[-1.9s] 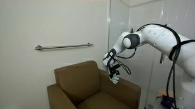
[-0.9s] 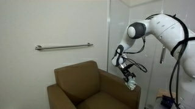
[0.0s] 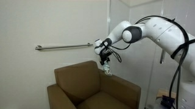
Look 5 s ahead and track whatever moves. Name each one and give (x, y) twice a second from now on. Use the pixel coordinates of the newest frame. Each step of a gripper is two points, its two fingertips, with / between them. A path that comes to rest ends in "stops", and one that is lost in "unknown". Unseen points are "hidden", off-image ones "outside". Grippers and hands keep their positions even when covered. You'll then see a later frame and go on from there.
light blue and white cloth: (107, 69) (97, 66) (98, 70) (92, 74) (78, 76) (73, 77) (77, 77) (83, 77) (90, 76) (97, 75) (86, 85)
gripper: (107, 65)/(107, 65) (98, 61)/(98, 62) (99, 65)/(98, 65) (90, 71)/(90, 71) (73, 72)/(73, 72) (60, 71)/(60, 71) (71, 72)/(71, 72) (86, 70)/(85, 70) (99, 64)/(99, 64) (97, 71)/(96, 71) (83, 81)/(83, 81)

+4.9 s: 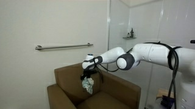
light blue and white cloth: (88, 85) (70, 84) (62, 86) (73, 90) (85, 86) (95, 79) (97, 78) (98, 77) (87, 83) (77, 89) (76, 91)
gripper: (85, 81)/(85, 81) (67, 78)/(67, 78) (59, 81)/(58, 81) (72, 86)/(72, 87) (83, 80)/(83, 80) (96, 72)/(96, 72) (106, 67)/(106, 67) (95, 73)/(94, 73) (79, 82)/(79, 83) (67, 88)/(66, 88) (75, 85)/(74, 85)

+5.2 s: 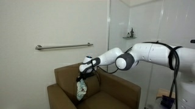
light blue and white cloth: (81, 89) (93, 83) (101, 73) (99, 80) (90, 93) (81, 95) (81, 94) (96, 92) (104, 93) (99, 97) (85, 103)
gripper: (80, 82)/(80, 83) (92, 78)/(92, 78) (105, 69)/(105, 69) (101, 75)/(101, 75) (88, 90)/(87, 91) (74, 88)/(74, 88) (78, 88)/(77, 88) (96, 82)/(96, 83) (103, 89)/(103, 90) (99, 95)/(98, 96) (79, 102)/(79, 102)

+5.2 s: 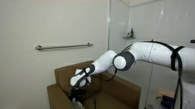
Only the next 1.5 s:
light blue and white cloth: (78, 106) (88, 100) (100, 92) (101, 95)
gripper: (73, 104)/(73, 104) (87, 98)/(87, 98) (104, 86)/(104, 86) (103, 91)/(103, 91)

